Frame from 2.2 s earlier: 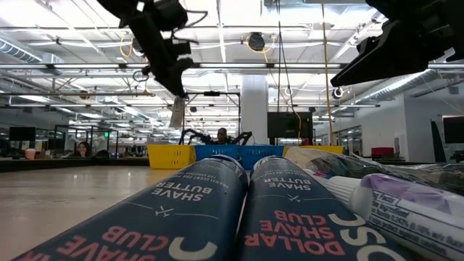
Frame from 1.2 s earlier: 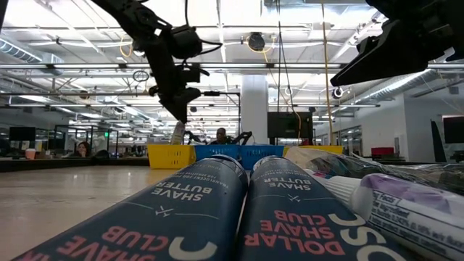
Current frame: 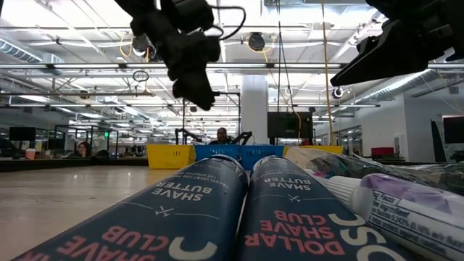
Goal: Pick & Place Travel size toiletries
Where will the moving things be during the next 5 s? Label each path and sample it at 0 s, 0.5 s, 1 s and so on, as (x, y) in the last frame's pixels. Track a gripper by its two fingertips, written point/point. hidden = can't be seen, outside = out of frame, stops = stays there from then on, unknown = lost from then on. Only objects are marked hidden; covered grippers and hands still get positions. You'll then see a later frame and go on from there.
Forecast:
plastic-wrapped patterned oval brush: (432, 178) (432, 178) (432, 178) (432, 178) (433, 179) (436, 180) (438, 182) (434, 163) (405, 86) (343, 47) (320, 42)
plastic-wrapped oval brush: (349, 170) (349, 170) (349, 170) (349, 170) (348, 170) (343, 169) (338, 167) (340, 168) (344, 169) (345, 169) (350, 171)
robot's left gripper: (210, 110)/(212, 102) (229, 66)/(225, 46) (230, 60)/(226, 40) (232, 61)/(228, 43) (232, 62)/(229, 44) (232, 63)/(229, 45) (233, 64)/(230, 46) (233, 64)/(230, 46) (233, 63)/(231, 46) (251, 43)/(249, 23) (267, 26)/(274, 6)
robot's right gripper: (337, 84)/(332, 85) (345, 84)/(337, 87) outside/(429, 91) outside outside outside outside outside (382, 79)/(382, 79) (334, 40)/(334, 40) (315, 27)/(315, 27)

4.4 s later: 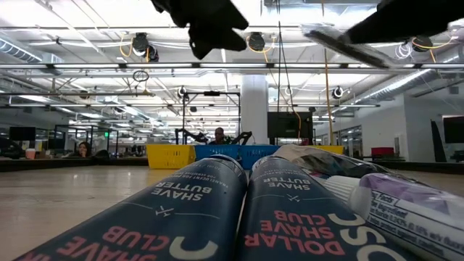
plastic-wrapped patterned oval brush: (347, 48) (324, 43) (306, 38) (305, 36) (303, 36) (303, 39) (300, 45) (284, 66) (252, 86) (221, 106) (209, 122)
plastic-wrapped oval brush: (344, 169) (349, 171) (357, 173) (373, 181) stops
robot's left gripper: (247, 48)/(246, 28) (266, 27)/(272, 7) (264, 31)/(274, 14) (269, 26)/(278, 7) (287, 35)/(295, 16) (290, 31)/(291, 29) (288, 37)/(289, 36) (266, 60)/(266, 60) (217, 90)/(218, 90) (205, 105)/(206, 105) (203, 108)/(204, 108)
robot's right gripper: (340, 44)/(340, 44) (316, 28)/(316, 28) (308, 30)/(308, 30) (307, 27)/(307, 27) (305, 27)/(305, 27) (302, 26)/(302, 26) (299, 27)/(304, 25) (309, 27)/(317, 23) (312, 22)/(320, 19) stops

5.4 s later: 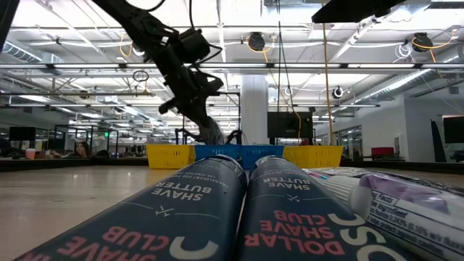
plastic-wrapped patterned oval brush: (211, 132) (212, 138) (214, 144) hidden hidden hidden hidden hidden hidden hidden hidden
plastic-wrapped oval brush: (373, 181) (373, 181) (373, 181) (373, 181) (373, 181) (373, 181) (373, 182) (372, 183) (374, 183) (370, 168) (339, 93)
white tube with colorful print: (334, 183) (334, 183) (334, 183) (334, 183) (334, 183) (334, 183) (331, 183) (319, 183) stops
robot's left gripper: (206, 127)/(207, 126) (206, 139)/(212, 137) (210, 134)/(221, 130) (208, 103)/(218, 97) (230, 80)/(237, 71) (233, 71)/(242, 63) stops
robot's right gripper: (312, 23)/(319, 20) (312, 23)/(319, 20) (312, 22)/(319, 20) (306, 16)/(309, 18) (384, 28)/(357, 46) outside/(405, 93) outside/(405, 184) (418, 223)/(378, 202) (387, 218)/(369, 202) (380, 196)/(379, 195) (349, 60)/(349, 60)

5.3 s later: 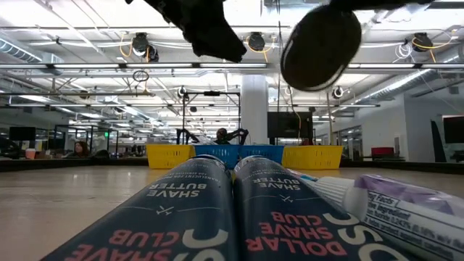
plastic-wrapped oval brush: (321, 48) (296, 42) (273, 23) (264, 23) (263, 22) (252, 43) (233, 74) (223, 92) (218, 119) (216, 130) (214, 134)
robot's left gripper: (242, 60)/(245, 52) (256, 29)/(253, 23) (259, 25)/(256, 17) (259, 22)/(258, 17) (258, 22)/(258, 21) (248, 43)/(248, 43) (230, 74)/(231, 74) (221, 90)/(222, 90) (213, 123)/(214, 122) (215, 129)/(216, 129) (211, 130)/(218, 127)
robot's right gripper: (331, 12)/(331, 12) (302, 11)/(302, 11) outside outside outside outside outside outside outside stops

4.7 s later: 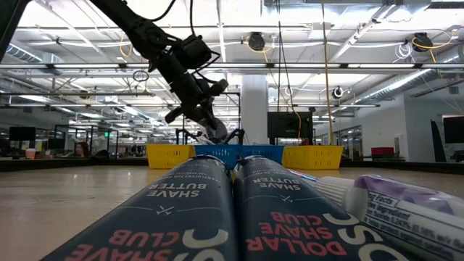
plastic-wrapped oval brush: (215, 131) (214, 135) (212, 140) stops
white tube with colorful print: (319, 183) (319, 183) (319, 183) (319, 183) (319, 183) (319, 183) (319, 183) (319, 183) (331, 183) (362, 183) (394, 183)
robot's left gripper: (214, 129)/(216, 128) (210, 131)/(219, 126) (215, 119)/(224, 113) (224, 111)/(230, 105) (231, 100)/(233, 90) (222, 91)/(223, 80) stops
robot's right gripper: outside outside outside outside (324, 40)/(305, 55) (300, 125)/(287, 136) (300, 165)/(283, 175) (274, 151)/(269, 162) (278, 173)/(277, 182) (282, 233)/(282, 232) (322, 216)/(319, 215)

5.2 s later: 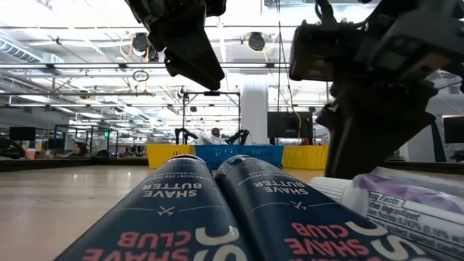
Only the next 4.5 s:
white tube with colorful print: (406, 183) (411, 183) (416, 183) (377, 115) (343, 64) (317, 38) (291, 12) (284, 7) (281, 6) (278, 8)
robot's left gripper: (220, 89)/(221, 79) (220, 89)/(222, 79) (220, 89)/(222, 79) (221, 89)/(222, 80) (232, 81)/(235, 72) (269, 31)/(276, 20) (276, 15)/(284, 2) (278, 14)/(287, 1) (277, 20)/(286, 8) (281, 15)/(282, 14)
robot's right gripper: (339, 199)/(333, 198) (369, 205)/(357, 203) (375, 208)/(370, 207) (357, 163)/(353, 164) (292, 26)/(292, 29) outside outside stops

